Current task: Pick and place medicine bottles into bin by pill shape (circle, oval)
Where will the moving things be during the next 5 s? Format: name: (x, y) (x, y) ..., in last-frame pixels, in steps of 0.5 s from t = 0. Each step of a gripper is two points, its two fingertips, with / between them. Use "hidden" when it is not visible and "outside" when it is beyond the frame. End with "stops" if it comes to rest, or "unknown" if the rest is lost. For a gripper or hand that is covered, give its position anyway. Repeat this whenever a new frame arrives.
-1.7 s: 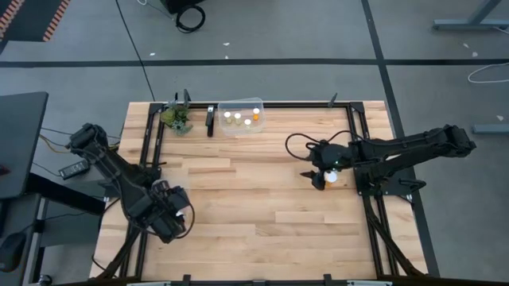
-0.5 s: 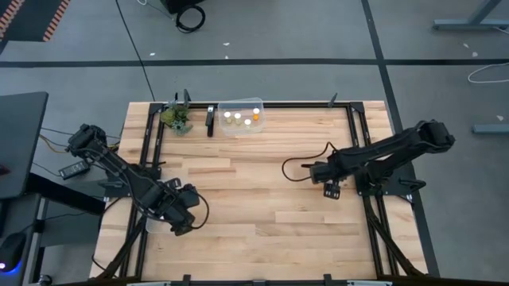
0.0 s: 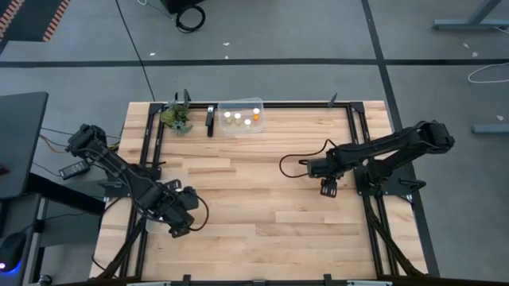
robot's right gripper: (326, 183)/(328, 173) (315, 182)/(317, 171) (286, 180)/(286, 169) (262, 189)/(261, 178) (258, 192)/(256, 182) (258, 195)/(255, 185) (258, 195)/(255, 185) (258, 197)/(255, 185) (258, 199)/(255, 184) (258, 199)/(254, 184) (254, 198)/(250, 183)

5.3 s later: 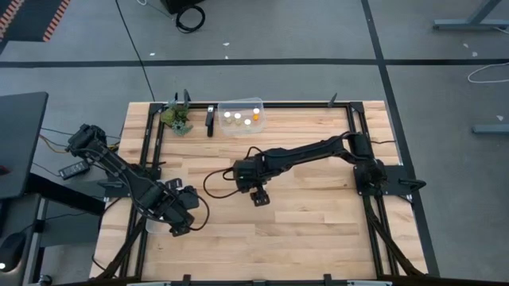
orange pill bottle with white cap: hidden (261, 187) (261, 187) (260, 188) (257, 189) (252, 188) (248, 188) (246, 188) (244, 189) (241, 191) (240, 192)
robot's left gripper: (187, 204)/(189, 215) (187, 204)/(189, 215) (186, 204)/(189, 215) (186, 205)/(188, 216) (186, 205)/(188, 216) (187, 205)/(189, 216) (187, 205)/(189, 216) (188, 206)/(190, 217) (189, 206)/(190, 216) (193, 207)/(194, 218) (206, 201)/(208, 212)
robot's right gripper: (252, 197)/(248, 181) (252, 187)/(249, 170) (268, 182)/(268, 167) (267, 187)/(268, 174) (263, 188)/(264, 175) (260, 191)/(261, 178) (253, 193)/(254, 180) (251, 194)/(251, 183) (251, 195)/(251, 185) (247, 195)/(247, 192) (253, 195)/(253, 193)

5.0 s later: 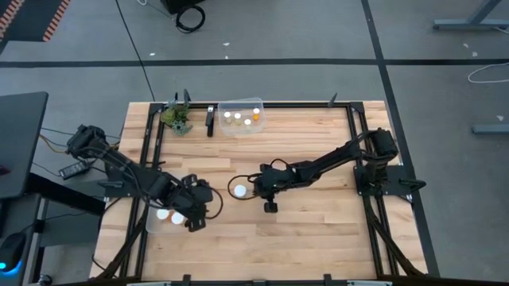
robot's left gripper: (206, 201)/(208, 212) (215, 193)/(217, 203) (222, 187)/(224, 197) (238, 178)/(239, 190) (244, 173)/(246, 187) (247, 171)/(249, 185) (250, 177)/(251, 191) (248, 181)/(248, 195) (247, 182)/(248, 197) (246, 183)/(246, 200) (244, 185)/(244, 198)
robot's right gripper: (253, 195)/(253, 193) (261, 185)/(261, 183) (271, 179)/(271, 176) (279, 174)/(279, 172) (279, 168)/(279, 166) (282, 161)/(282, 159) (283, 161)/(283, 159) (285, 163)/(286, 161) (291, 161)/(291, 159) stops

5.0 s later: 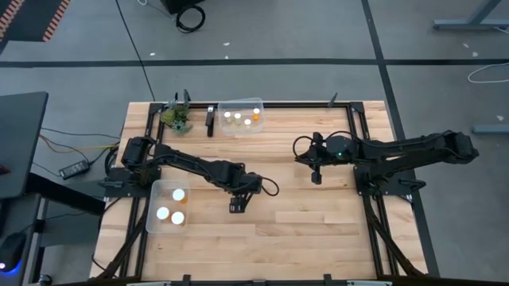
robot's left gripper: (244, 185)/(244, 198) (242, 188)/(243, 198) (233, 192)/(233, 203) (219, 191)/(219, 203) (208, 187)/(209, 199) (199, 183)/(200, 196) (184, 180)/(186, 192) (170, 184)/(173, 195) (164, 186)/(168, 196) (167, 191)/(172, 200) (167, 197)/(172, 206)

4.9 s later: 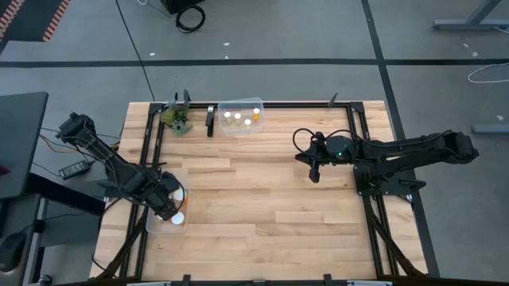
robot's left gripper: (167, 196)/(172, 205) (166, 200)/(171, 209) (167, 195)/(173, 203) (166, 194)/(173, 204) (165, 188)/(171, 198) (181, 174)/(185, 183) (209, 165)/(211, 172) (222, 167)/(222, 170) (215, 161)/(215, 161) (204, 159)/(204, 159) (199, 163)/(199, 163)
robot's right gripper: (295, 158)/(295, 156) (295, 158)/(295, 156) (295, 158)/(295, 156) (295, 158)/(295, 156) (295, 158)/(295, 156) (294, 161)/(294, 159) (295, 155)/(295, 153) (299, 157)/(299, 155) (308, 159)/(307, 157) (314, 161)/(314, 158) (318, 157)/(318, 155)

